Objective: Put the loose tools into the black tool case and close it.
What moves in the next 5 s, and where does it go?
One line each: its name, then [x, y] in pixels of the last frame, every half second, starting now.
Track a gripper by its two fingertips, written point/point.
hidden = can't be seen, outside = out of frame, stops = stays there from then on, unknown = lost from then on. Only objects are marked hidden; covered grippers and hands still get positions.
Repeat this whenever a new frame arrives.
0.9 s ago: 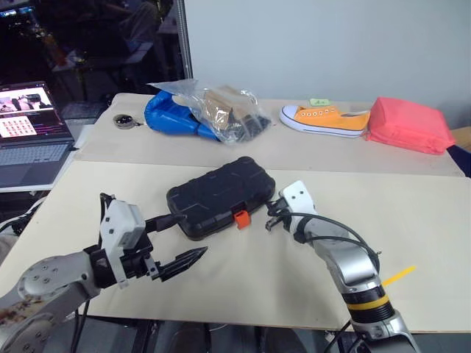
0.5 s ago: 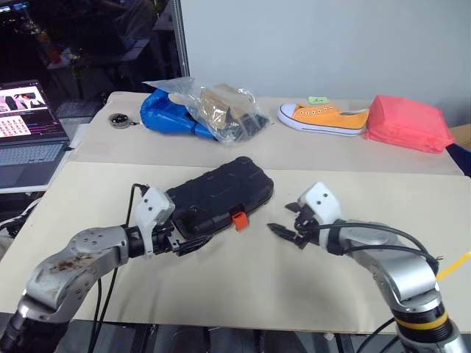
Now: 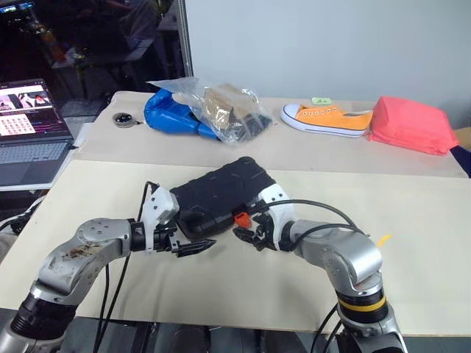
left gripper: [203, 215]/[216, 241] [200, 215]/[213, 243] [199, 215]/[212, 243] [197, 216]/[211, 243] [197, 216]/[211, 243] [198, 215]/[213, 243] [197, 215]/[212, 242] [197, 215]/[212, 242] [197, 216]/[212, 243] [196, 216]/[212, 242] [187, 222]/[205, 246]
right gripper: [247, 217]/[233, 230] [237, 223]/[233, 227] [236, 222]/[233, 225] [233, 218]/[231, 221] [243, 222]/[241, 225] [238, 224]/[236, 226] [238, 215]/[236, 217] [237, 206]/[235, 209] [233, 203]/[231, 205] [232, 205]/[229, 207] [253, 212]/[249, 220]

